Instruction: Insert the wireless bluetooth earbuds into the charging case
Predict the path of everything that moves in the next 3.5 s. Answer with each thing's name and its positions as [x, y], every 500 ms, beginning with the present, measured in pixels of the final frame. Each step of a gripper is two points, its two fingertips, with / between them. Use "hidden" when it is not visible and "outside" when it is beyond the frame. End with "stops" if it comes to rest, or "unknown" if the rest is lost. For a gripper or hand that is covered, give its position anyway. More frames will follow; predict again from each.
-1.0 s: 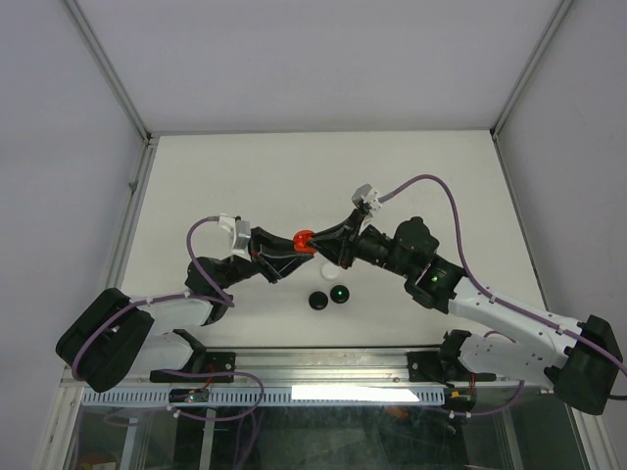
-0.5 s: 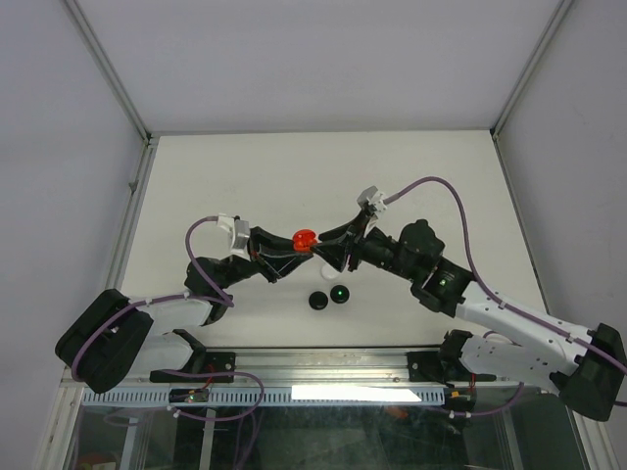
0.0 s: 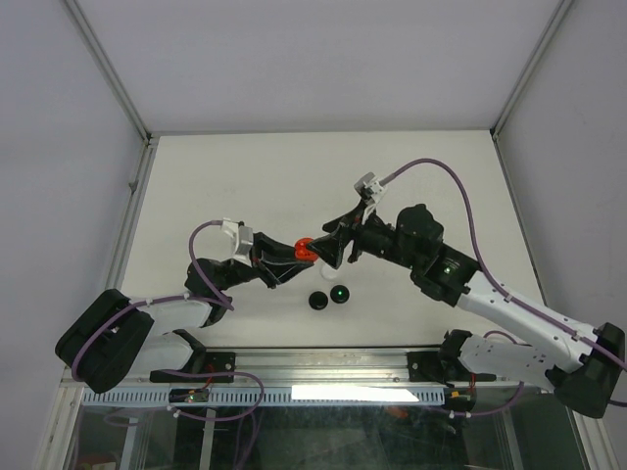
red charging case: [306, 250] [306, 250] [309, 261] [310, 268] [312, 270] [309, 272] stops
robot's left gripper: [312, 253]/[313, 260] [311, 255]/[312, 261] [312, 263]/[314, 267] [311, 276]/[314, 276] [311, 281]/[317, 280] [302, 277]/[321, 273] [265, 259]/[293, 254] [202, 238]/[228, 237]
robot's right gripper: [306, 244]/[322, 227] [295, 260]/[306, 246] [302, 253]/[312, 239] [336, 244]/[357, 233] [350, 244]/[375, 235] [364, 243]/[391, 236] [391, 240]/[428, 236] [432, 241]/[471, 245]

